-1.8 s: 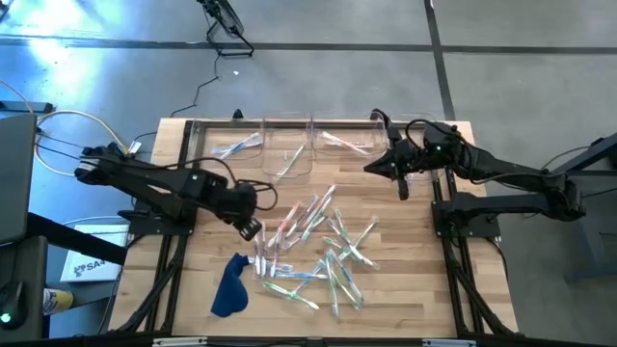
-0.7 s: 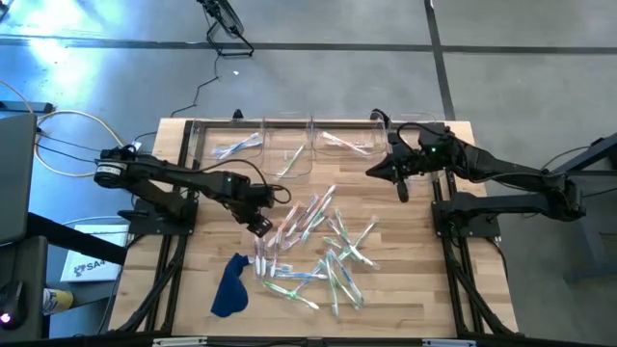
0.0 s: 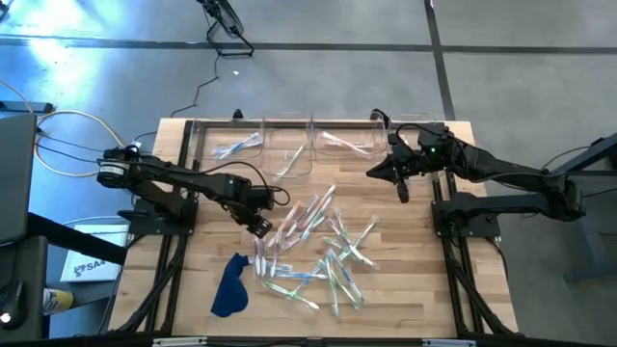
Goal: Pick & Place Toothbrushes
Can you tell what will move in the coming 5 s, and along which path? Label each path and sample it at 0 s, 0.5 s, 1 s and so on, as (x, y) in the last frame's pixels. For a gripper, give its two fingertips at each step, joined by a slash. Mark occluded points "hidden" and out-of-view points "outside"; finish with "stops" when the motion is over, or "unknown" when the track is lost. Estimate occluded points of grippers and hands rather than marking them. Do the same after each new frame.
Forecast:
wrapped purple toothbrush: (257, 253) (257, 253) (254, 250) (243, 241) (256, 222) (295, 164) (323, 141) (337, 142) (342, 144) stops
wrapped blue toothbrush: (266, 263) (266, 263) (264, 263) (254, 260) stops
robot's left gripper: (249, 224)/(256, 230) (251, 226)/(259, 233) (250, 227)/(257, 233) (252, 227)/(253, 227) (265, 211)/(265, 211) (299, 163)/(299, 163) (332, 131)/(332, 131) (347, 136)/(347, 136) (350, 138)/(350, 138) stops
robot's right gripper: (366, 174)/(366, 173) (366, 174)/(366, 174) (367, 174)/(367, 174) (366, 172)/(366, 171) (367, 172)/(367, 172) (366, 172)/(366, 171) (363, 155)/(363, 154) (354, 153)/(354, 153) (353, 155)/(353, 155) (349, 156)/(349, 144) (338, 161)/(337, 148)

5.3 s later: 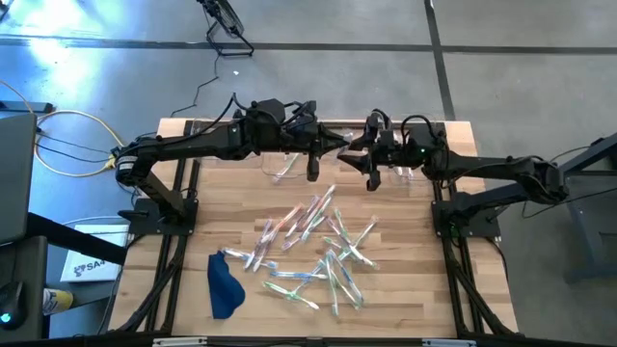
wrapped purple toothbrush: (344, 148) (343, 148) (343, 151) (368, 131) (396, 127) (410, 129) (404, 145) (404, 148) stops
robot's left gripper: (350, 142)/(350, 142) (350, 141)/(350, 142) (349, 137)/(349, 148) (328, 123)/(329, 138) (330, 128)/(330, 143) (330, 131)/(330, 146) stops
robot's right gripper: (338, 155)/(337, 147) (338, 152)/(337, 150) (339, 154)/(338, 152) (365, 132)/(366, 130) (394, 131)/(395, 130) (408, 131)/(409, 131) (407, 142)/(408, 142) (408, 145)/(410, 145) (407, 146)/(412, 144) (406, 143)/(412, 140) (396, 131)/(398, 130)

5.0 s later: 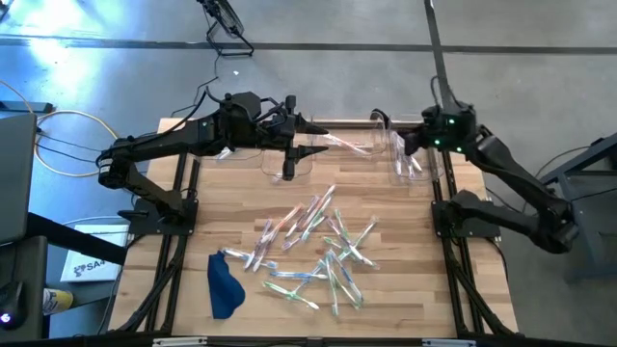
robot's left gripper: (329, 134)/(329, 148) (329, 134)/(329, 148) (317, 139)/(317, 144) (315, 161)/(315, 161) (302, 169)/(302, 169) (313, 179)/(313, 179) (305, 178)/(305, 178) (300, 170)/(300, 170) (300, 168)/(300, 168) (300, 156)/(300, 156) (298, 169)/(298, 169)
robot's right gripper: (396, 131)/(398, 130) (385, 134)/(385, 134) (379, 150)/(379, 150) (377, 162)/(377, 161) (376, 163)/(376, 162) (375, 173)/(375, 173) (371, 169)/(371, 168) (365, 161)/(365, 161) (366, 174)/(366, 174) (368, 184)/(368, 184) (361, 177)/(361, 176)

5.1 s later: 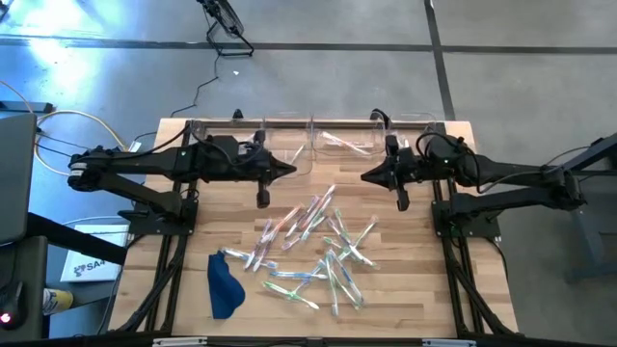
robot's left gripper: (297, 168)/(297, 168) (281, 189)/(281, 189) (272, 204)/(272, 204) (277, 207)/(278, 211) (278, 211)/(281, 219) (277, 219)/(279, 227) stops

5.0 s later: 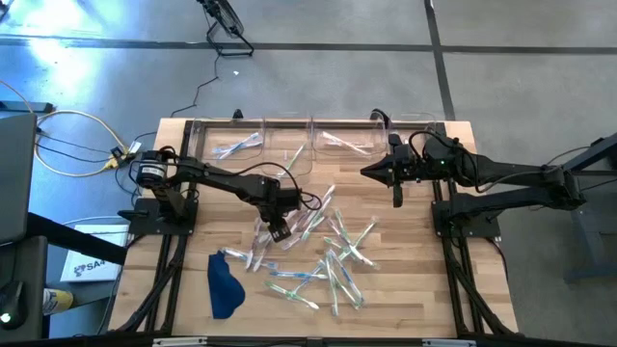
wrapped orange toothbrush: (281, 227) (281, 227) (281, 224) (300, 208) (315, 169) (329, 149) (343, 148) (347, 147) stops
robot's left gripper: (275, 221)/(279, 229) (276, 222)/(278, 227) (276, 227)/(277, 227) (292, 212)/(292, 212) (321, 176)/(321, 176) (340, 154)/(340, 154) (347, 149)/(347, 149) (348, 148)/(348, 149) (345, 151)/(345, 151) stops
robot's right gripper: (360, 171)/(360, 171) (360, 171)/(360, 171) (360, 171)/(360, 171) (360, 171)/(360, 171) (360, 172)/(360, 171) (360, 171)/(360, 170) (360, 158)/(360, 158) (352, 160)/(353, 150) (350, 154)/(352, 141) (350, 149)/(351, 146) (350, 149)/(350, 148)

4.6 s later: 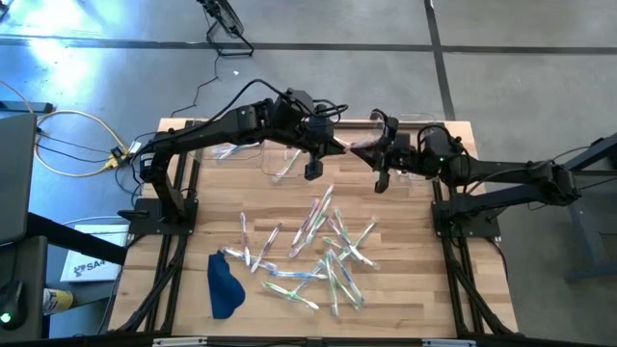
wrapped orange toothbrush: (349, 148) (349, 148) (349, 148) (349, 148) (350, 148) (353, 144) (355, 141) (355, 136) (351, 134) (344, 138) (343, 141)
robot's left gripper: (345, 151)/(345, 151) (343, 152)/(343, 153) (344, 150)/(344, 153) (346, 143)/(345, 157) (351, 136)/(349, 151) (340, 126)/(337, 143) (327, 136)/(326, 152) (303, 134)/(305, 151) (304, 137)/(305, 154) (304, 146)/(304, 162) (304, 145)/(304, 162)
robot's right gripper: (351, 148)/(351, 147) (349, 149)/(350, 148) (350, 149)/(350, 148) (349, 149)/(350, 148) (350, 150)/(350, 148) (351, 147)/(351, 146) (352, 145)/(353, 144) (355, 136)/(356, 135) (347, 129)/(348, 128) (346, 137)/(346, 136) (350, 142)/(351, 140)

